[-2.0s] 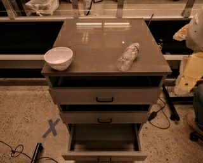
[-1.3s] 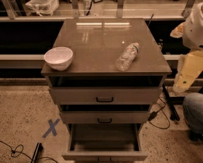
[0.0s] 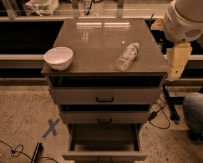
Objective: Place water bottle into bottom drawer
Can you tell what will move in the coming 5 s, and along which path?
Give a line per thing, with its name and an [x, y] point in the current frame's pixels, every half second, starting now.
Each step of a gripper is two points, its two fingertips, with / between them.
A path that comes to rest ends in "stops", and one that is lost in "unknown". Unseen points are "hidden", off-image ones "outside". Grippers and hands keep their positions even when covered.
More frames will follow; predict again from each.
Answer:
clear plastic water bottle: [128, 57] [128, 57] [128, 57] [128, 57] [128, 57] [128, 57] [129, 57] [129, 57] [130, 56] [132, 54] [136, 49]
robot gripper with yellow fingers: [151, 28]/[172, 80] [141, 27]/[168, 72] [135, 30]/[170, 69] [132, 31]/[167, 68] [124, 35]/[163, 64] [121, 44]/[161, 66] [117, 50]/[157, 68] [118, 57]/[148, 70] [119, 57]/[143, 69] [120, 58]/[137, 68] [125, 52]/[137, 63]

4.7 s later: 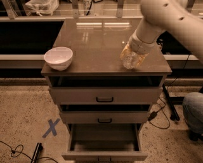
clear plastic water bottle: [132, 54] [138, 46] [143, 38] [143, 46] [140, 59] [135, 69] [132, 72] [128, 82] [126, 88] [123, 96] [121, 102]
robot gripper with yellow fingers: [121, 58]/[136, 67] [127, 49]/[138, 61] [133, 40]/[140, 54] [134, 50]/[141, 63] [133, 62]/[140, 75] [131, 73]/[139, 84] [130, 78]/[138, 86] [130, 91]/[137, 94] [128, 99]/[135, 99] [127, 108]/[134, 105] [127, 115]/[133, 110]

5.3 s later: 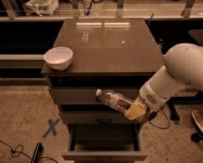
clear plastic water bottle: [121, 104] [119, 114] [119, 116] [118, 119] [113, 128] [113, 129] [114, 130] [112, 135] [111, 140] [111, 140] [109, 142]
robot gripper with yellow fingers: [127, 117]/[133, 111] [127, 126]/[133, 119] [128, 128]/[133, 120] [126, 131]/[131, 122] [121, 138]/[124, 126] [121, 138]/[124, 126] [121, 138]/[124, 127] [120, 144]/[122, 133] [118, 149]/[120, 139] [117, 149]/[120, 139] [115, 150]/[117, 140]

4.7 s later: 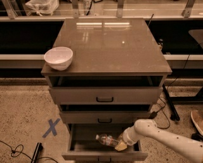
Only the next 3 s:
clear plastic water bottle: [110, 141] [108, 142] [108, 143] [110, 141] [113, 136] [117, 131] [121, 126]
robot gripper with yellow fingers: [116, 149]/[119, 139] [114, 150]/[116, 140] [114, 151]/[116, 140] [114, 149]/[117, 139] [117, 151]/[121, 137] [121, 154]/[126, 135] [126, 157]/[132, 132]

